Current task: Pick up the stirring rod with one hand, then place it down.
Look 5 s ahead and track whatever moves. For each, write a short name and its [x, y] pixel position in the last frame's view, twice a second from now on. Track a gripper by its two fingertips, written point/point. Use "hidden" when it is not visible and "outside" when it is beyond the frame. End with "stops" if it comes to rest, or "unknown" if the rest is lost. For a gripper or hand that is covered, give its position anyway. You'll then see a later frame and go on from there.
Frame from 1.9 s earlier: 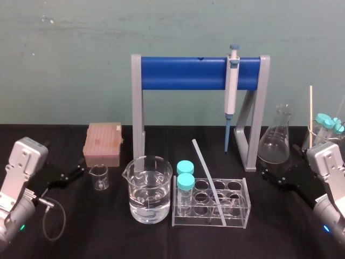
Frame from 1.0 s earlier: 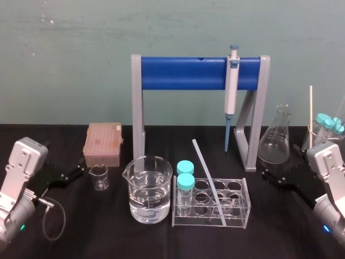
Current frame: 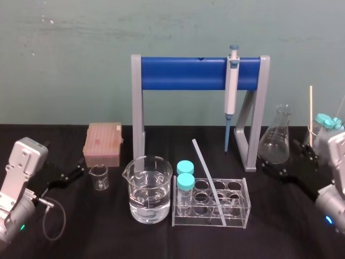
translucent white stirring rod: [209, 182] [209, 182] [209, 182] [209, 182] [209, 182] [209, 182] [209, 182] [208, 177] [214, 165] [237, 129] [255, 103]
robot's right gripper: [261, 154]/[290, 141] [219, 138]/[242, 127] [195, 156]/[216, 141] [181, 158]/[202, 143] [179, 162]/[199, 145] [182, 159]/[197, 147] [188, 155]/[193, 151] [191, 152]/[193, 150] [198, 144]/[200, 142] [232, 90]/[234, 88] [252, 70]/[254, 68]

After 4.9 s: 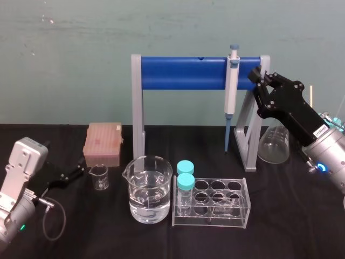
translucent white stirring rod: [255, 103] [254, 105] [252, 107] [250, 109] [251, 109] [251, 111] [245, 120] [236, 136] [226, 150] [219, 158] [215, 169]
robot's right gripper: [251, 70]/[254, 68] [251, 73]/[254, 71] [248, 75]/[250, 74] [245, 76]/[248, 75] [246, 77]/[249, 75] [246, 78]/[248, 77] [245, 80]/[247, 79] [224, 109]/[226, 107] [216, 122]/[218, 120] [208, 128]/[210, 126] [203, 141]/[205, 140]

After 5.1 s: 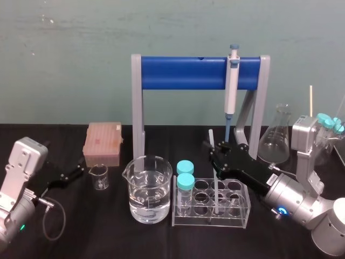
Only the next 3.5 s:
translucent white stirring rod: [214, 172] [213, 175] [211, 178] [210, 181] stops
robot's right gripper: [202, 143]/[204, 141] [200, 146]/[202, 145] [199, 146]/[202, 144] [192, 149]/[205, 139] [188, 153]/[209, 136] [220, 151]/[243, 137] [264, 156]/[293, 148] [263, 155]/[292, 147]

